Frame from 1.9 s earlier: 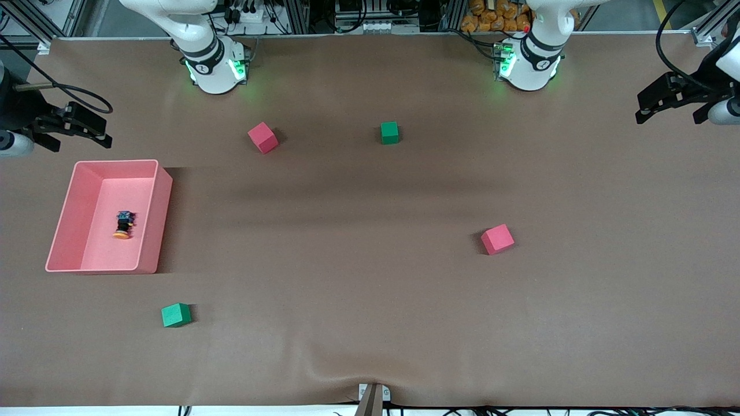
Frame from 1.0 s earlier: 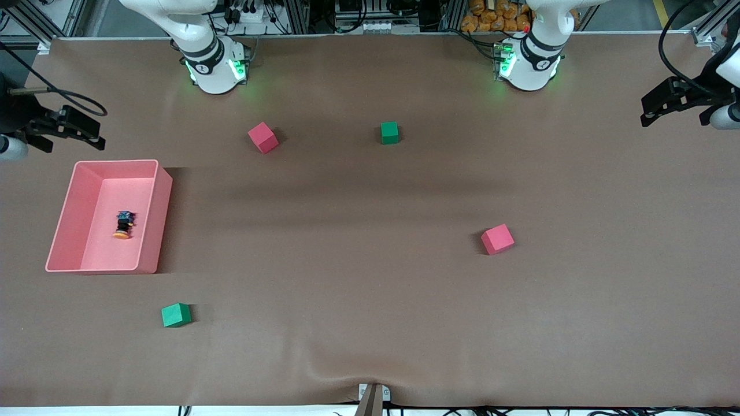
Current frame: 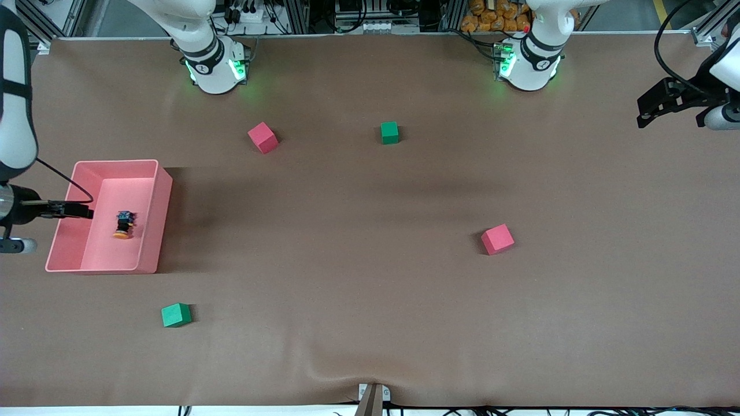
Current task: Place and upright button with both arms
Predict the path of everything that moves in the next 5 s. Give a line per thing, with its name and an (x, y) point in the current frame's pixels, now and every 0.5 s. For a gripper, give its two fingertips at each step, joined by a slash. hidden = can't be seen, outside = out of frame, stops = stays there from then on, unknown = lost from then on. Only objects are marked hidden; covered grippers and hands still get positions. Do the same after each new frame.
black push button with orange cap: (124, 224) (124, 224) (124, 224) (124, 224) (124, 224) (119, 226) (94, 227) (140, 232) (258, 237) (328, 232) (366, 224)
robot's left gripper: (641, 124)/(696, 122) (643, 127)/(698, 125) (643, 128)/(698, 126) (644, 129)/(699, 127) (643, 132)/(698, 130) (644, 133)/(699, 130) (645, 133)/(700, 131) (645, 134)/(700, 131) (644, 141)/(698, 139) (635, 148)/(686, 146) (606, 150)/(653, 151)
robot's right gripper: (53, 213)/(90, 214) (77, 219)/(109, 219) (96, 225)/(125, 224) (106, 226)/(133, 226) (118, 227)/(132, 226) (115, 229)/(125, 229) (90, 230)/(100, 229) (115, 237)/(127, 237) (250, 245)/(262, 246) (362, 231)/(373, 231) (383, 222)/(393, 221)

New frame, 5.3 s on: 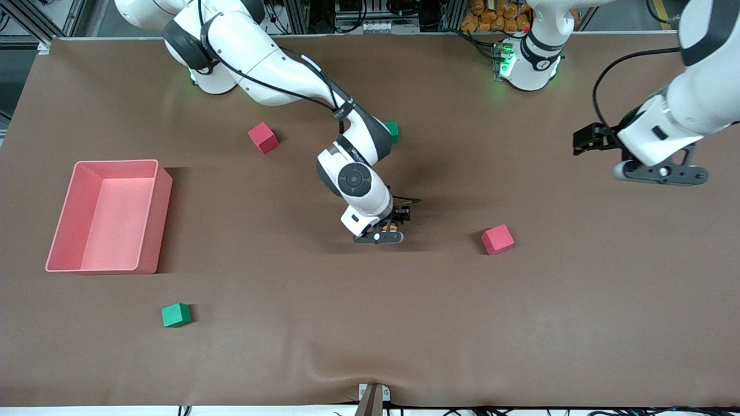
robot's left gripper: (576, 152)/(621, 156) (550, 170)/(591, 176) (500, 185)/(532, 192) (450, 195)/(482, 200) (403, 203)/(437, 205) (392, 212)/(424, 213) (379, 208)/(410, 210) (379, 213)/(409, 217) (380, 214)/(409, 218) (383, 212)/(408, 216) (381, 211)/(404, 213)
robot's right gripper: (381, 222)/(401, 221) (348, 241)/(380, 243) (227, 264)/(259, 278) (111, 235)/(147, 246) (60, 176)/(102, 185) (58, 144)/(103, 151) (70, 133)/(116, 138) (69, 130)/(115, 135) (62, 130)/(109, 135) stops

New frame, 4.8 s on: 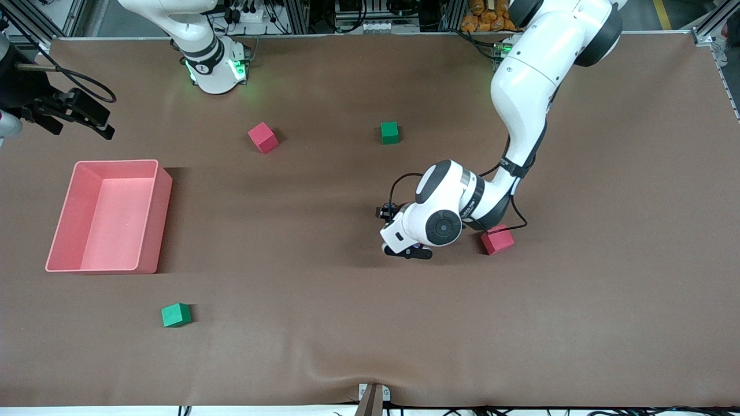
black push button with orange cap: (390, 217) (390, 217) (390, 217) (390, 217) (390, 217) (390, 217) hidden hidden hidden hidden (360, 239)
robot's left gripper: (383, 212)/(407, 215) (380, 211)/(403, 212) (379, 212)/(401, 213) (378, 212)/(400, 213) (379, 210)/(398, 212) (382, 211)/(394, 212) (377, 214)/(390, 214) (368, 227)/(381, 226) (362, 244)/(376, 241) (355, 242)/(369, 237) (350, 238)/(363, 233)

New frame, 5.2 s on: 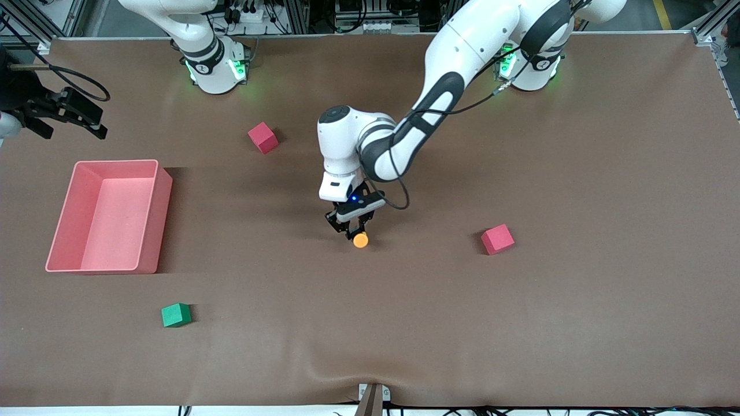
robot's left gripper: (348, 237)/(361, 232) (349, 237)/(361, 233) (352, 243)/(365, 239) (350, 245)/(363, 242) (351, 245)/(364, 244) (350, 243)/(363, 242) (337, 233)/(366, 229) (326, 217)/(355, 210) (326, 194)/(356, 181) (351, 176)/(386, 159) (448, 175)/(494, 162)

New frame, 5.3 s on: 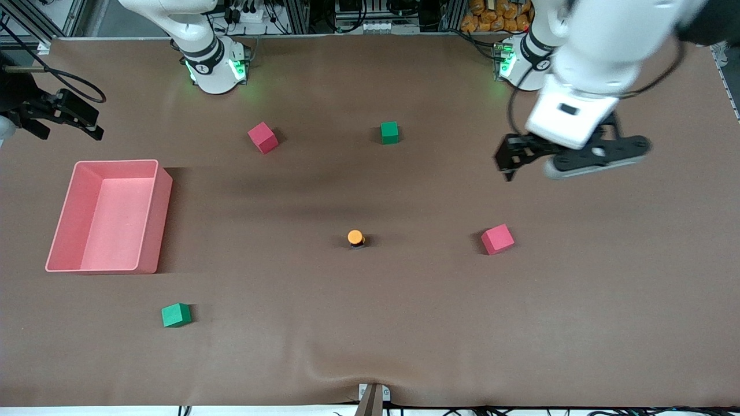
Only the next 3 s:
robot's left gripper: (507, 178)/(556, 167) (560, 168)/(608, 157) (598, 172)/(647, 162) (601, 156)/(650, 148) (623, 145)/(675, 139) (625, 145)/(677, 140) (626, 139)/(677, 134)

